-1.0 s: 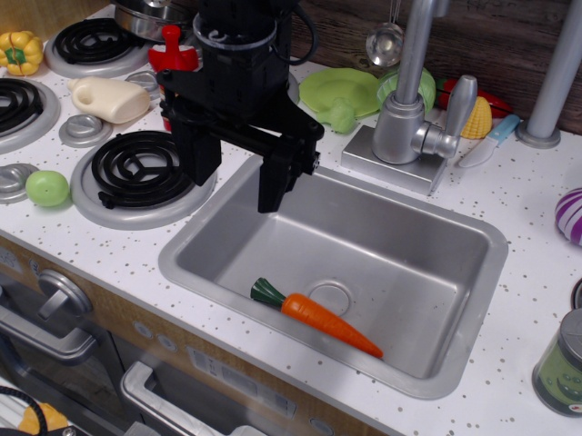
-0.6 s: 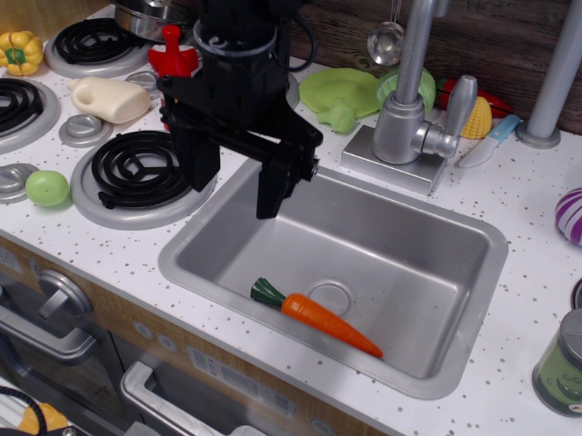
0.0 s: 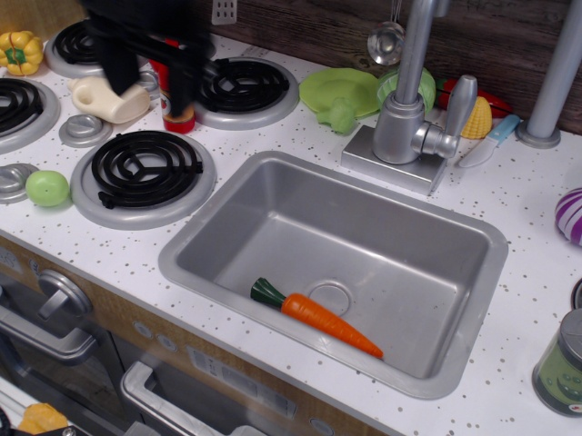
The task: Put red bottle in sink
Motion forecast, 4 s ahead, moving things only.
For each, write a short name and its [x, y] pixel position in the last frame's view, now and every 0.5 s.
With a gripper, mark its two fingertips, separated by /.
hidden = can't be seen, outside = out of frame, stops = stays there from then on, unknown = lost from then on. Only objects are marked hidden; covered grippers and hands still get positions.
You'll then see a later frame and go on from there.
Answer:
red bottle with orange label: [176, 87] [176, 87] [176, 87] [174, 88] [174, 88] [177, 82] [191, 45] [261, 142] [297, 205]
black robot gripper: [123, 92]/[178, 114] [93, 37]/[138, 62] [115, 33]/[153, 54] [133, 37]/[169, 57] [145, 47]/[173, 63] [161, 53]/[177, 63] [182, 10]/[196, 17] [254, 108]/[271, 118] [286, 175]/[304, 186]

